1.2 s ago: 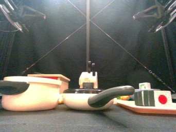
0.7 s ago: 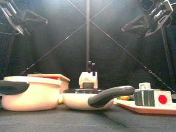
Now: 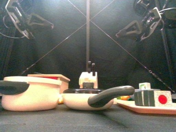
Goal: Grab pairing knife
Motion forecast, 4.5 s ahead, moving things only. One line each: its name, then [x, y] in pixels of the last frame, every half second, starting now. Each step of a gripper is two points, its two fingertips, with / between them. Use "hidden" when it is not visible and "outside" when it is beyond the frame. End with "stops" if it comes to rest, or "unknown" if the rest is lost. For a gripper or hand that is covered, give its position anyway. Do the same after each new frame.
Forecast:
left gripper: [53, 26]/[53, 27] [65, 37]/[65, 39] [73, 49]/[73, 50] [82, 61]/[82, 62] [84, 67]/[83, 68] [84, 68]/[84, 70] [85, 71]/[85, 72] stops
right gripper: [116, 35]/[117, 36] [106, 45]/[106, 46] [99, 54]/[99, 55] [92, 63]/[92, 64] [91, 65]/[93, 67] [91, 64]/[93, 66] [90, 64]/[92, 67] [89, 66]/[91, 69] [90, 69]/[91, 70] [90, 70]/[91, 71]

